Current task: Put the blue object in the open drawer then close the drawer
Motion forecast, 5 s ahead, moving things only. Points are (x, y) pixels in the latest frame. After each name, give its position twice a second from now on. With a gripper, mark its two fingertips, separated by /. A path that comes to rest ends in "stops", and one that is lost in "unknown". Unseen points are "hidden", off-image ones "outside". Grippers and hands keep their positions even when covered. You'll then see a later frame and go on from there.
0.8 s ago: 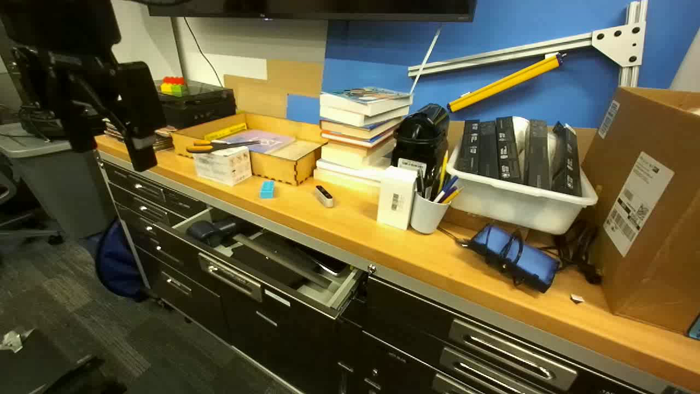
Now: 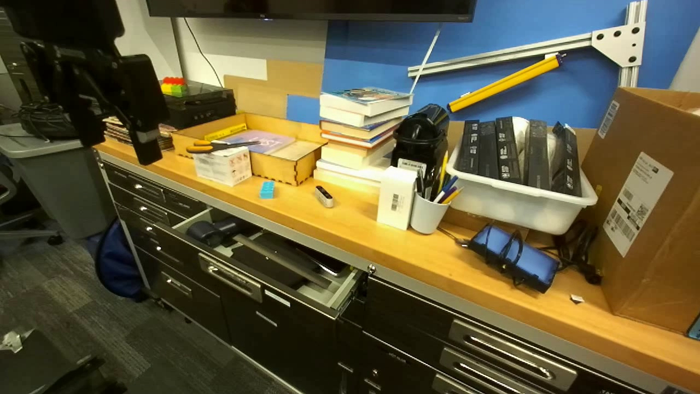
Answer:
small blue block: (267, 189) (267, 189) (267, 189) (267, 189) (269, 192) (272, 196) (275, 199) (281, 251) (295, 283) (307, 293) (311, 297)
gripper: (153, 161)/(99, 145) (232, 138)/(192, 132) (257, 170)/(222, 167) (261, 182)/(232, 178) (276, 187)/(249, 182) (281, 196)/(264, 193) (277, 205)/(267, 202) (285, 241)/(275, 236) (285, 256)/(266, 244) (272, 294)/(254, 274) (269, 320)/(257, 295)

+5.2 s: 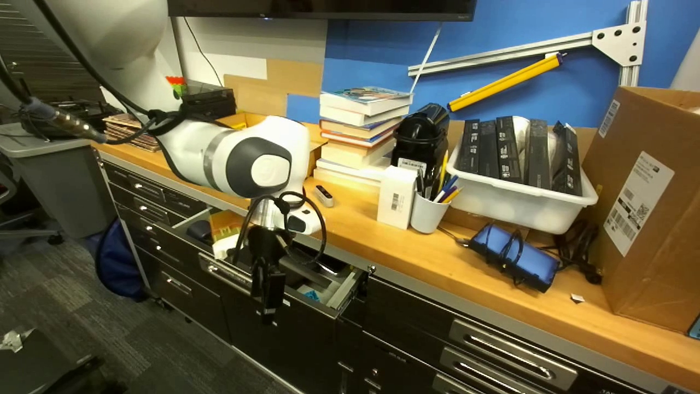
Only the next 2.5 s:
small blue block: (311, 297) (311, 297) (320, 286) (329, 276) hidden hidden
black drawer with metal handle: (266, 266) (266, 266) (275, 265) (285, 265) stops
gripper: (266, 323)/(256, 298) (264, 326)/(255, 301) (272, 313)/(266, 296) (274, 280)/(273, 277) (278, 264)/(278, 262) (280, 276)/(279, 265)

